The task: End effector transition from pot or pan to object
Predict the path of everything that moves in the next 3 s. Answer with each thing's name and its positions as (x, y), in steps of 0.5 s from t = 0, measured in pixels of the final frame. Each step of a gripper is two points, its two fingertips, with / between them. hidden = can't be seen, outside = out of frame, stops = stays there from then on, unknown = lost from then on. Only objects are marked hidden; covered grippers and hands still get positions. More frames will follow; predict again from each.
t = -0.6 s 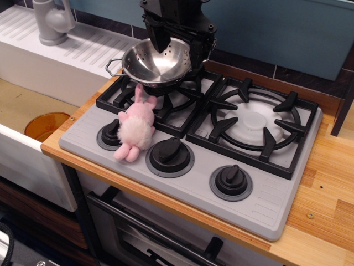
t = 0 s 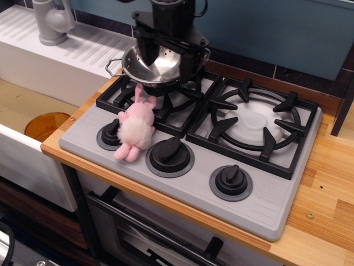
black robot gripper: (149, 65)/(185, 81) (131, 71)/(169, 92) (92, 86)/(129, 108) (110, 98)/(145, 116) (107, 106)/(144, 124) (106, 119)/(145, 137) (121, 125)/(158, 140)

